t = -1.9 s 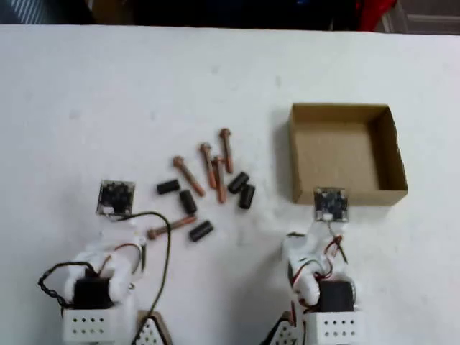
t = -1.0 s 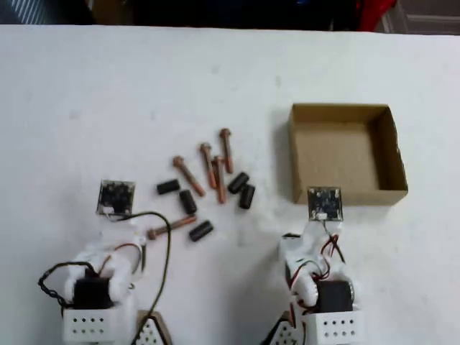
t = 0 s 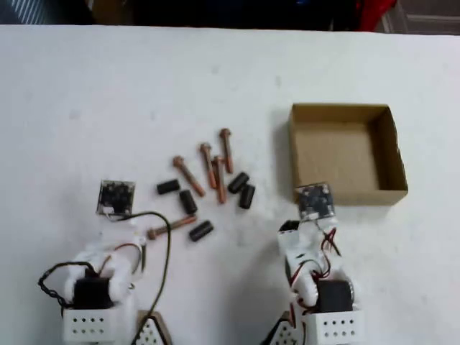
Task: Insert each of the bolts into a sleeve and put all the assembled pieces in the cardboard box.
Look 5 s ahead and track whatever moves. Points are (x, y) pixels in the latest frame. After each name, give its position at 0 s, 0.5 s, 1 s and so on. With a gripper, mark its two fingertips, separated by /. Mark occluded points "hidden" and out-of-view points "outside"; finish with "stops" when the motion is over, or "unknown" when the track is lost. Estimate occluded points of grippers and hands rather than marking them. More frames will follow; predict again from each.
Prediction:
left gripper: (122, 234)/(129, 235) (122, 234)/(129, 235) (122, 234)/(129, 235) (122, 234)/(129, 235) (121, 234)/(127, 235) (119, 234)/(125, 235) (116, 234)/(123, 235) (106, 232)/(112, 233) (109, 230)/(115, 232) stops
right gripper: (299, 219)/(305, 218) (293, 222)/(298, 218) (300, 215)/(310, 206) (299, 198)/(315, 184) (286, 186)/(308, 171) (269, 182)/(295, 168) (252, 178)/(281, 165) (248, 181)/(278, 170) (237, 183)/(271, 175) (234, 188)/(269, 186) (239, 193)/(271, 195)

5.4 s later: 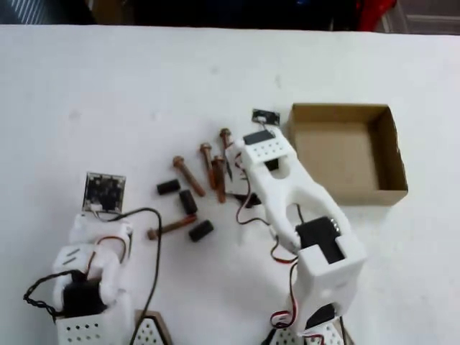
black sleeve: (253, 200) (257, 208) (261, 209) hidden hidden hidden hidden hidden hidden hidden hidden
left gripper: (110, 230)/(116, 231) (113, 230)/(119, 231) (115, 230)/(121, 232) (117, 230)/(123, 232) (121, 230)/(127, 233) (122, 220)/(128, 223) (131, 199)/(137, 202) (157, 171)/(164, 174) (164, 163)/(176, 161) (166, 163)/(187, 158) (160, 165)/(189, 157)
right gripper: (244, 196)/(272, 202) (255, 203)/(276, 194) (257, 205)/(270, 197) (259, 186)/(270, 179) (264, 182)/(274, 174) (265, 194)/(275, 186) (268, 196)/(278, 189) (278, 190)/(288, 184) stops

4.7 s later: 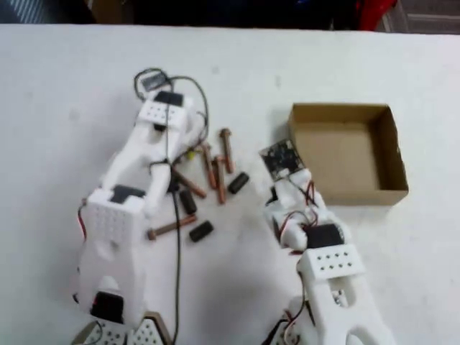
copper bolt: (187, 182) (187, 182) (187, 182) (187, 182) (185, 181) (187, 176) (188, 174) (190, 168) (198, 152) (198, 148) (181, 153)
copper bolt: (208, 165) (208, 165) (214, 164) (219, 163) stops
copper bolt: (227, 150) (227, 150) (232, 149) (236, 149) stops
left gripper: (166, 165)/(192, 157) (156, 165)/(188, 157) (163, 169)/(203, 163) (169, 171)/(214, 168) (167, 168)/(207, 167) (175, 165)/(198, 166) (185, 164)/(196, 167) (189, 156)/(199, 161) (196, 139)/(208, 144) (197, 134)/(209, 139) (183, 139)/(193, 147)
right gripper: (280, 188)/(290, 183) (280, 188)/(290, 183) (280, 188)/(290, 183) (280, 188)/(290, 183) (280, 188)/(290, 183) (280, 188)/(290, 183) (280, 189)/(290, 183) (280, 189)/(290, 183) (280, 189)/(290, 183) (279, 190)/(290, 184) (271, 185)/(282, 179)

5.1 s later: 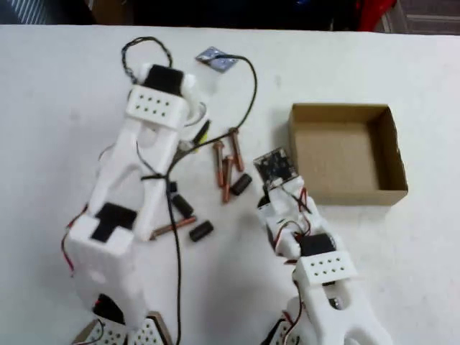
copper bolt: (177, 155) (156, 176) (136, 190) (149, 131) (157, 124) (171, 136) (186, 148) (201, 160) (201, 165) (206, 172) (209, 177)
black sleeve: hidden hidden (213, 182) (206, 165) (211, 164) (212, 171) (213, 178) (213, 185) stops
left gripper: (179, 141)/(190, 149) (156, 162)/(167, 169) (134, 174)/(147, 179) (144, 131)/(159, 133) (150, 122)/(166, 125) (165, 134)/(180, 138) (179, 146)/(195, 152) (193, 157)/(209, 165) (193, 162)/(210, 171) (199, 169)/(216, 177) (202, 174)/(218, 182)
right gripper: (269, 184)/(280, 178) (233, 190)/(244, 183) (206, 185)/(218, 178) (199, 169)/(212, 161) (203, 167)/(218, 158) (204, 173)/(218, 164) (204, 179)/(217, 170) (204, 185)/(217, 176) stops

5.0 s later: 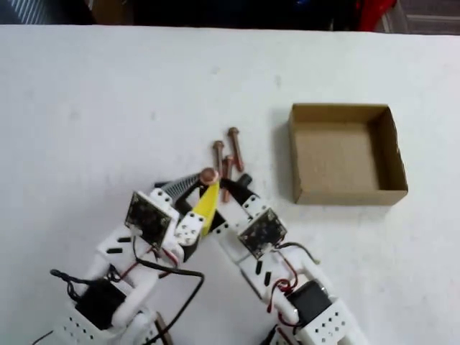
copper bolt: (209, 177) (209, 178) (210, 181) (211, 182) (212, 185) (258, 173) (339, 142) (328, 142) (318, 146) (314, 151) (312, 152)
black sleeve: (213, 185) (213, 186) (213, 187) (213, 187) (215, 190) (260, 177) (341, 144) hidden hidden (312, 144) (309, 145)
left gripper: (202, 174)/(218, 182) (198, 170)/(220, 180) (190, 162)/(221, 177) (166, 150)/(200, 161) (146, 158)/(178, 165) (123, 163)/(146, 165) (116, 168)/(121, 169) (110, 171)/(116, 172) stops
right gripper: (204, 187)/(218, 178) (204, 187)/(218, 178) (204, 188)/(218, 178) (204, 188)/(218, 178) (205, 191)/(220, 181) (251, 177)/(267, 168) (330, 137)/(349, 136) (321, 136)/(336, 132) (309, 141)/(325, 136) (304, 142)/(323, 136) (301, 129)/(325, 122)

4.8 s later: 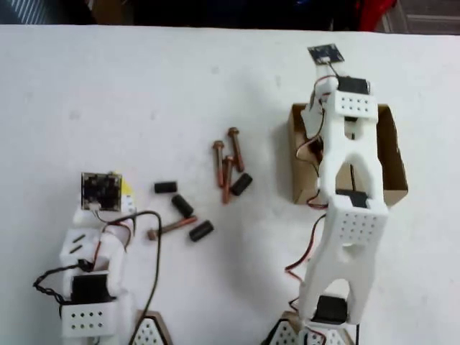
black sleeve: (312, 144) (305, 146) (303, 147) hidden (303, 147) stops
right gripper: (304, 137)/(328, 130) (297, 118)/(322, 110) (290, 97)/(318, 86) (284, 123)/(313, 110) (272, 161)/(297, 147) (246, 181)/(266, 166) (236, 181)/(255, 166) (233, 183)/(252, 168) (234, 182)/(254, 169) (238, 179)/(259, 170) (243, 175)/(263, 172)

